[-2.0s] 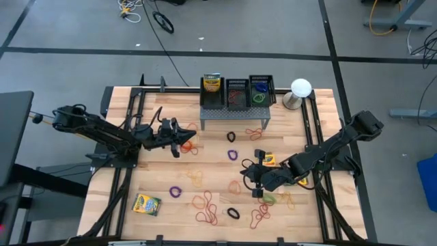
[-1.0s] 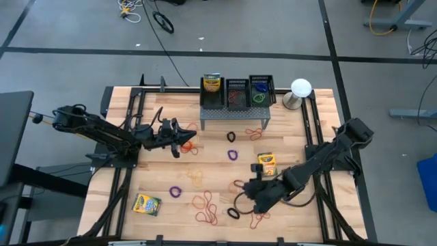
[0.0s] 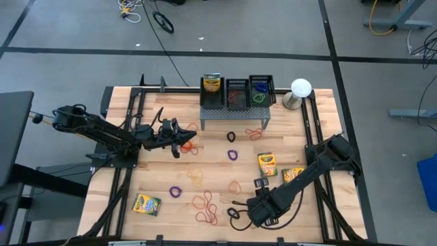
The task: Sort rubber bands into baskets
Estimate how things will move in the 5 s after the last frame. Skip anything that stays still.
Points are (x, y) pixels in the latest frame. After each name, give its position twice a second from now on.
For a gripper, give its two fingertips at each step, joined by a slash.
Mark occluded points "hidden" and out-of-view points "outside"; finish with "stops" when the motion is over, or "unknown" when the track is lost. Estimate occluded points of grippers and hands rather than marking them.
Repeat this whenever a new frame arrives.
red rubber band: hidden hidden hidden hidden hidden (249, 138) (247, 119) (244, 96) (239, 91) (237, 92) (236, 94)
robot's right gripper: (261, 204)/(260, 196) (262, 200)/(260, 193) (257, 200)/(257, 200) (250, 196)/(250, 196) (247, 178)/(247, 177) (251, 143)/(251, 143) (250, 99)/(250, 99) (249, 77)/(249, 77) (243, 76)/(243, 76) stops

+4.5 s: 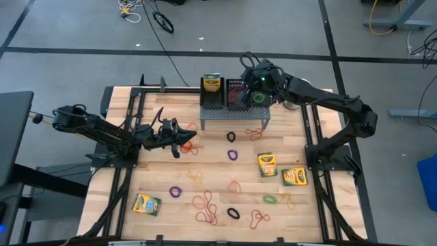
robot's left gripper: (196, 133)/(196, 133) (196, 133)/(196, 133) (196, 133)/(196, 133) (196, 133)/(196, 133) (196, 133)/(196, 133) (196, 132)/(196, 132) (196, 131)/(196, 132) (205, 138)/(205, 138) (200, 160)/(200, 160) (185, 175)/(185, 176) (166, 192)/(166, 195)
robot's right gripper: (242, 77)/(242, 77) (243, 79)/(243, 79) (240, 83)/(241, 81) (233, 84)/(239, 77) (234, 92)/(239, 85) (237, 131)/(237, 131) (241, 151)/(241, 151) (244, 154)/(244, 154) (243, 157)/(244, 156) stops

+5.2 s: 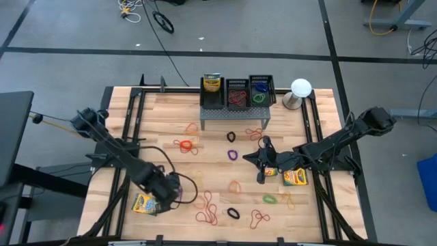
purple hair tie: (175, 192) hidden hidden hidden hidden (210, 153) (217, 153) (223, 154) (235, 138) (252, 106) (259, 90)
robot's left gripper: (168, 192)/(168, 196) (173, 183)/(174, 191) (178, 179)/(177, 188) (176, 185)/(175, 191) (181, 182)/(181, 182) (207, 153)/(207, 153) (218, 154)/(218, 154) (220, 154)/(220, 155) (218, 154)/(219, 160) (216, 150)/(216, 157) (209, 138)/(210, 143)
robot's right gripper: (243, 158)/(243, 156) (243, 157)/(243, 156) (243, 153)/(244, 152) (244, 152)/(244, 151) (244, 153)/(244, 152) (240, 161)/(240, 160) (224, 159)/(229, 153) (222, 154)/(224, 151) (233, 144)/(234, 143) (256, 99)/(257, 98) (259, 89)/(261, 88)

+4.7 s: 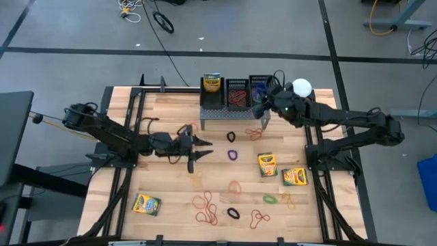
purple hair tie: (257, 92) (260, 89) (257, 87) (258, 86) (263, 85) (269, 85) (266, 87) (262, 89) stops
robot's left gripper: (212, 143)/(213, 149) (206, 139)/(206, 142) (199, 134)/(199, 136) stops
robot's right gripper: (258, 91)/(260, 90) (259, 89)/(260, 88) (259, 87)/(260, 86) (254, 86)/(255, 86) (264, 85)/(265, 84) (271, 83)/(272, 82) (272, 83)/(273, 82) (261, 85)/(264, 83) (263, 90)/(267, 85) (255, 122)/(255, 122) (253, 130)/(253, 130)

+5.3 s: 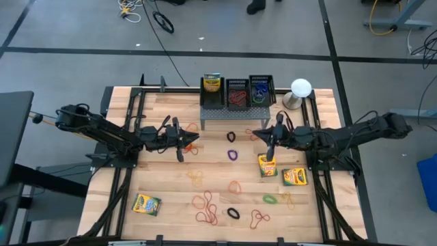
robot's right gripper: (253, 132)/(253, 132) (244, 141)/(244, 141) (244, 142)/(244, 141) (244, 142)/(244, 142) (248, 159)/(248, 159) (251, 172)/(251, 170) (276, 199)/(276, 191) (286, 198)/(285, 191) (279, 196)/(279, 196) (271, 183)/(271, 183) (243, 165)/(243, 165)

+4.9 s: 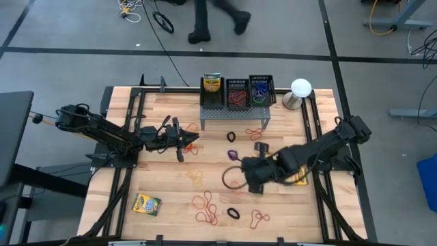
yellow rubber band: hidden hidden (229, 90) (231, 89) (234, 94) (235, 99) stops
robot's left gripper: (199, 134)/(199, 136) (199, 134)/(199, 136) (199, 134)/(199, 136) (199, 134)/(199, 136) (199, 134)/(199, 136) (199, 134)/(199, 136) (199, 134)/(199, 136) (199, 132)/(199, 134) (201, 136)/(201, 138) (203, 150)/(203, 151) (203, 150)/(203, 151)
robot's right gripper: (247, 167)/(247, 167) (237, 153)/(237, 153) (236, 101)/(236, 101) (243, 85)/(243, 85) (239, 91)/(241, 88) (239, 106)/(242, 101) (234, 154)/(234, 154) (235, 169)/(235, 168) (235, 170)/(235, 170) (233, 164)/(233, 163) (232, 160)/(232, 159)

